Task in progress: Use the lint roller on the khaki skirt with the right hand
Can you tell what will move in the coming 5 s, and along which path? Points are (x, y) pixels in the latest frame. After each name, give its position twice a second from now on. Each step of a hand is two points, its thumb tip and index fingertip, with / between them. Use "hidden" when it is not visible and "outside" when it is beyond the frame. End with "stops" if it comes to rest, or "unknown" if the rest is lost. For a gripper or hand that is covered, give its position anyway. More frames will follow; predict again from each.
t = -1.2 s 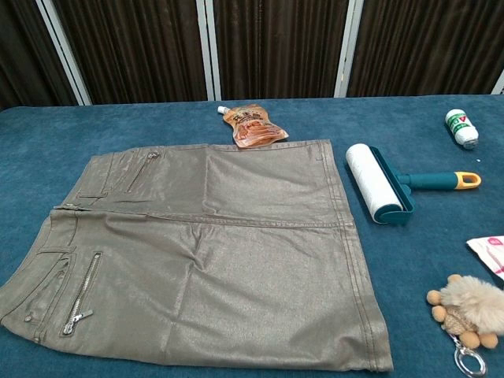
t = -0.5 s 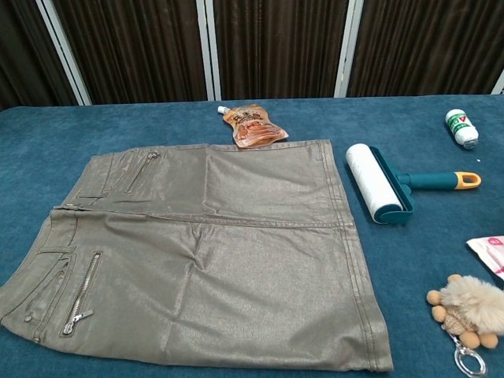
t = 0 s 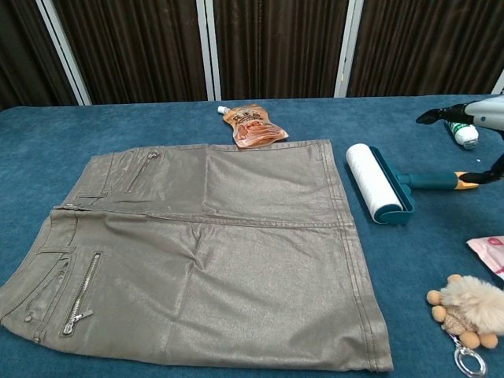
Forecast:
teal lint roller: (395, 183) (395, 183) (395, 183) (392, 178) (364, 164) (282, 187) (246, 233) (295, 229) (336, 207) (280, 243) (204, 292)
five-fingered robot hand: (461, 178)/(417, 120) (440, 189)/(400, 148) (439, 192)/(405, 164) (438, 181)/(414, 164) (413, 160)/(392, 145) (338, 163)/(312, 150) (300, 194)/(274, 187) (342, 191)/(319, 189) (380, 172)/(358, 169) (326, 198)/(302, 194) (253, 234)/(224, 230)

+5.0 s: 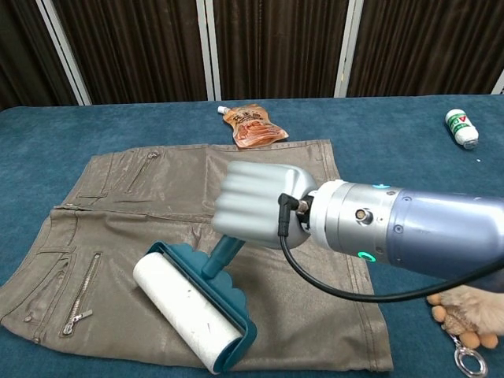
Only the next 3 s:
teal lint roller: (204, 292) (308, 231) (316, 235) (274, 267) (288, 260) (376, 208) (418, 190)
five-fingered robot hand: (253, 234)/(224, 230) (351, 190)/(327, 187) (361, 196)/(337, 193) (320, 220)/(294, 217) (332, 213)/(307, 210) (420, 176)/(397, 171) (465, 161)/(441, 157)

